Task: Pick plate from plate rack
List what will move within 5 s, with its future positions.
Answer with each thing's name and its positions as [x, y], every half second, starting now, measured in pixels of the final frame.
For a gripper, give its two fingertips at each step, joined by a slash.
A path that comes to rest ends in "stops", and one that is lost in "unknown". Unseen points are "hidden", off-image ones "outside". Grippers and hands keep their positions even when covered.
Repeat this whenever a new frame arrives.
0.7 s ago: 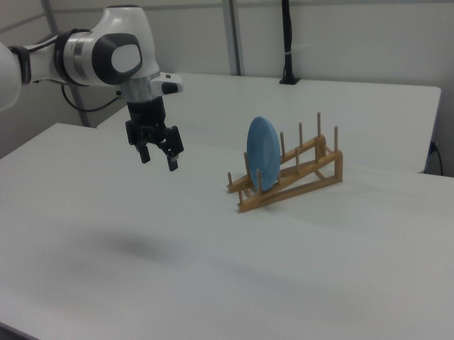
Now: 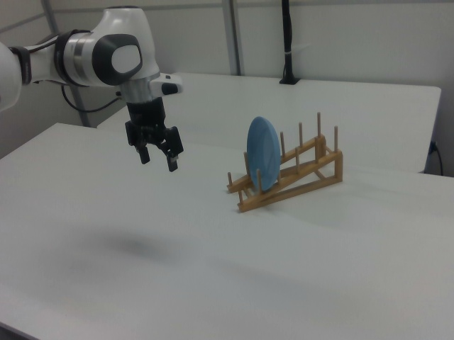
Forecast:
gripper: [175, 170]/[149, 163] [175, 171]/[150, 164] [175, 169]/[150, 163] [184, 160]/[159, 153] [212, 140]/[186, 133] [236, 127]/[208, 126] [265, 118]/[240, 122] [280, 114]/[259, 126] [286, 129]/[271, 140] [280, 132]/[277, 135] [280, 125]/[279, 126]

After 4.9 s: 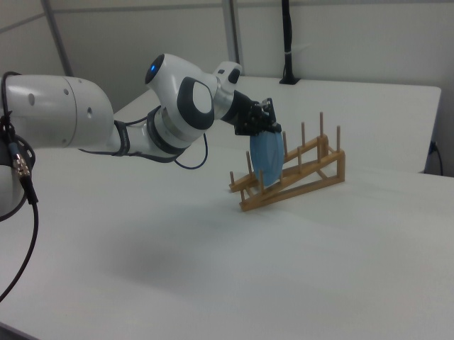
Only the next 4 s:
blue plate: [267, 150] [252, 126] [238, 101] [197, 139] [148, 196] [150, 216] [153, 219] stops
gripper: [280, 129]/[278, 131] [281, 96]/[279, 97] [265, 94]/[264, 94] [202, 137]/[201, 136] [163, 200]/[161, 199] [190, 224]/[181, 222] [205, 224]/[176, 219] [198, 171]/[169, 165] [185, 160]/[157, 154]

